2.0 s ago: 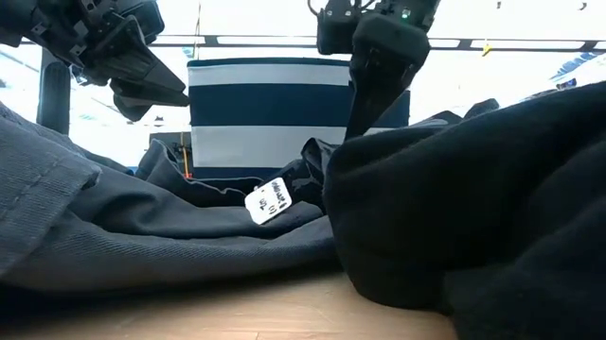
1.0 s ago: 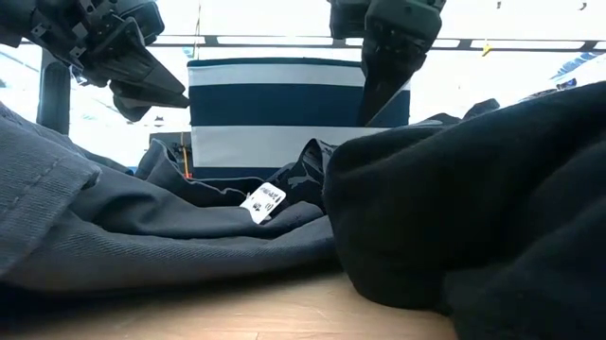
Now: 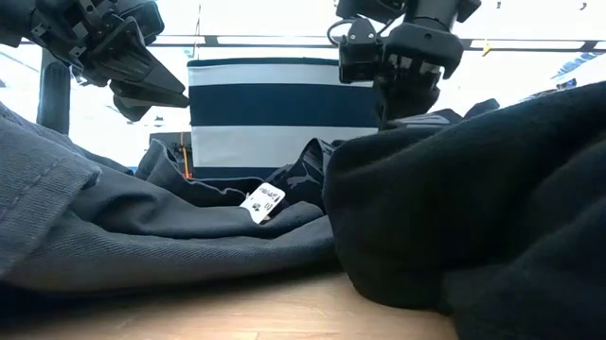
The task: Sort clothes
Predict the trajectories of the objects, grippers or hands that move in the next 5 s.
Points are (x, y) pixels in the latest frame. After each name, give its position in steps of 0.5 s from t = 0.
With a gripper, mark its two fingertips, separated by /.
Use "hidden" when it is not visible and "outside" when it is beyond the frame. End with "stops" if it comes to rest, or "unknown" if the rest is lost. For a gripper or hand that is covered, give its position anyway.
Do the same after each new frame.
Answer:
black underwear with white tag: (373, 170) (359, 142) (321, 63) (299, 19) (301, 25) (301, 59) hidden hidden hidden hidden hidden
robot's left gripper: (186, 101)/(181, 89) (186, 101)/(181, 89) (187, 101)/(182, 89) (188, 101)/(184, 90) (188, 102)/(184, 90) (189, 101)/(185, 91) (190, 101)/(185, 90) (190, 99)/(186, 87) (170, 77)/(160, 64) (174, 74)/(160, 62) (174, 100)/(154, 93)
robot's right gripper: (380, 154)/(378, 159) (361, 95)/(361, 95) outside outside outside (314, 45)/(317, 47) (314, 54)/(328, 63) (363, 18)/(374, 28) (422, 20)/(432, 35) (426, 16)/(431, 46) (434, 28)/(435, 62)

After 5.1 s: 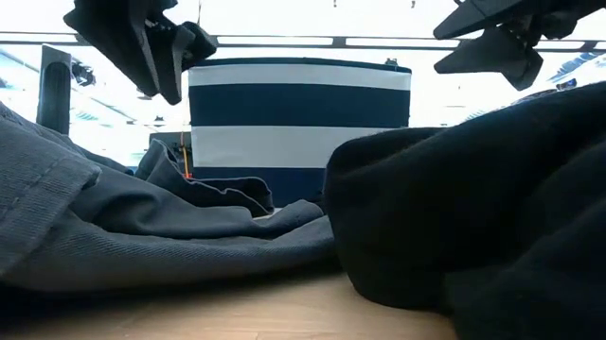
grey trousers: (128, 217) (128, 217) (134, 201) (142, 180) (171, 151) (239, 114) (277, 61) (248, 24) (232, 27) (244, 37) (255, 47)
robot's left gripper: (175, 106)/(154, 100) (164, 166)/(143, 164) (159, 192)/(157, 192) (231, 79)/(231, 79) outside outside outside outside outside (282, 40)/(282, 40) (284, 93)/(284, 93)
robot's right gripper: (434, 28)/(435, 62) (430, 17)/(431, 52) (428, 7)/(428, 45) (428, 10)/(428, 43) (429, 11)/(428, 43) (429, 12)/(428, 43) (430, 16)/(429, 46) (428, 27)/(428, 53) stops

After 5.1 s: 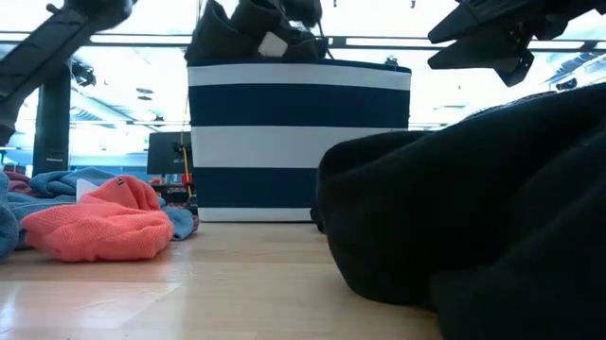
grey trousers: (258, 49) hidden hidden hidden hidden (320, 99) stops
navy and white striped basket: (299, 140) (301, 140) (346, 140) (338, 140) (332, 140) stops
robot's left gripper: (288, 108)/(288, 108) (312, 171)/(312, 171) (355, 160)/(356, 159) (334, 157)/(340, 155) (321, 96)/(326, 92) (299, 25)/(303, 18) outside (186, 27)/(185, 18) (123, 143)/(122, 137) (109, 179)/(110, 173) (114, 195)/(115, 189)
robot's right gripper: (429, 31)/(429, 56) (430, 32)/(429, 57) (430, 32)/(429, 57) (431, 32)/(430, 58) (431, 32)/(430, 58) (430, 32)/(430, 57) (437, 24)/(434, 54) (454, 3)/(448, 39) stops

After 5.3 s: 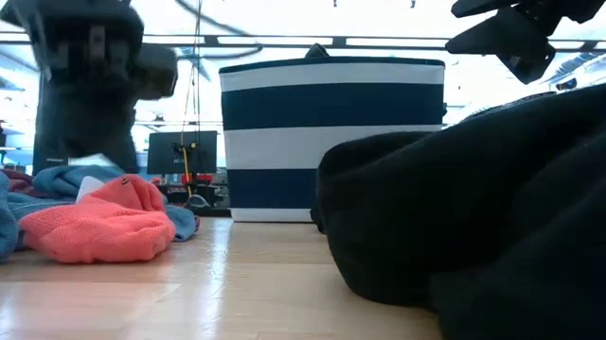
blue sock: (114, 197) (114, 197) (114, 197) (116, 206) (163, 145) (258, 52) (307, 6) (337, 33) hidden hidden hidden
robot's left gripper: (137, 167)/(137, 167) (151, 130)/(151, 129) (138, 162)/(130, 151) (106, 221)/(103, 221) (164, 96)/(164, 96) outside outside (330, 9)/(331, 7) (328, 48)/(335, 41) (291, 37)/(296, 27) (207, 3)/outside

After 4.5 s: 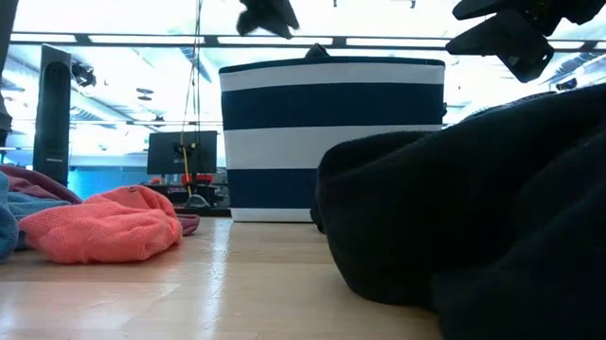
maroon garment: (80, 204) (80, 204) (80, 204) (82, 204) (87, 207) (112, 180) (165, 110) (217, 39) (291, 13) (356, 36) hidden
robot's left gripper: (291, 37)/(296, 27) (207, 3)/outside (100, 115)/(100, 104) (67, 171)/(67, 158) (59, 218)/(57, 211) (69, 227)/(69, 227) (120, 90)/(120, 90) outside outside (347, 31)/(348, 30) (346, 81)/(349, 77)

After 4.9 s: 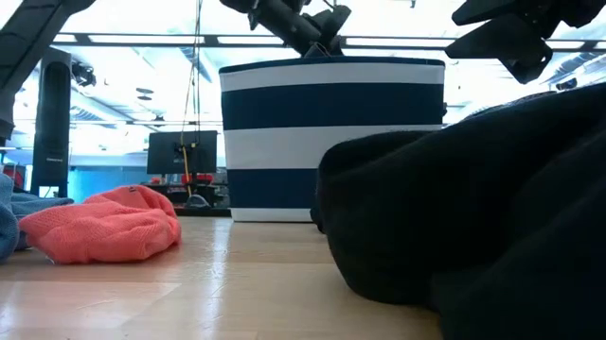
large black garment: (481, 215) (481, 215) (481, 215) (481, 215) (481, 215) (481, 215) (481, 215) (464, 213) (442, 163) (320, 66) (305, 40)
robot's left gripper: (349, 76)/(352, 74) (338, 83)/(345, 76) (297, 39)/(301, 31) outside (169, 57)/(163, 41) (159, 71)/(151, 55) (143, 54)/(130, 36) (142, 43)/(128, 25) (151, 48)/(141, 33) (152, 61)/(142, 47) (152, 61)/(142, 47)
robot's right gripper: (453, 11)/(446, 44) (453, 13)/(447, 45) (454, 16)/(448, 48) (448, 8)/(444, 43) outside/(433, 4) (472, 68)/(477, 80) (452, 150)/(460, 150) (448, 204)/(449, 204) (372, 43)/(372, 43) outside outside

